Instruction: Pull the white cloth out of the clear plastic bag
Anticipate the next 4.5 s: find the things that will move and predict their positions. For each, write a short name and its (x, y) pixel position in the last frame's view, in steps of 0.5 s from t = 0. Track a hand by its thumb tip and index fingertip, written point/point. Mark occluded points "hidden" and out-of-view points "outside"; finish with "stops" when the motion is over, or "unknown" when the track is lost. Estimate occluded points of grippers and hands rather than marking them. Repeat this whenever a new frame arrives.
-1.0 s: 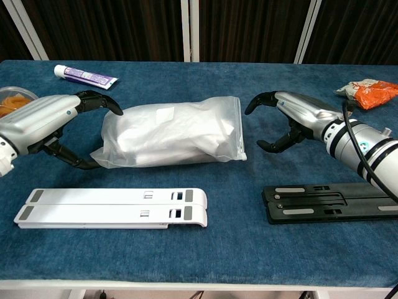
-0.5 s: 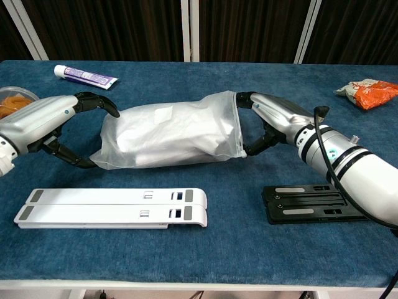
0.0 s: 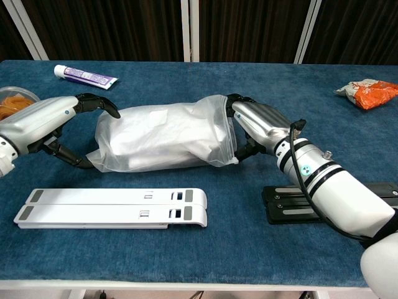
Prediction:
clear plastic bag: (167, 135) (168, 130) (197, 121) (203, 119) (203, 118) (200, 119) (187, 117) (159, 126) (150, 134) (150, 135)
white cloth: (165, 136) (168, 131) (197, 123) (203, 120) (203, 120) (203, 119) (208, 112) (277, 92) (338, 107) (348, 111)
left robot hand: (95, 166)/(119, 118) (91, 163)/(109, 115) (107, 169)/(122, 128) (133, 157)/(146, 122) (142, 150)/(152, 127) (140, 139)/(144, 129) (120, 133)/(122, 127) (85, 135)/(90, 129) (77, 153)/(91, 105) outside
right robot hand: (224, 148)/(215, 118) (223, 131)/(216, 111) (251, 123)/(244, 104) (256, 121)/(249, 103) (256, 121)/(248, 103) (252, 121)/(247, 105) (261, 102)/(261, 94) (329, 50)/(327, 44) (380, 63)/(385, 55) outside

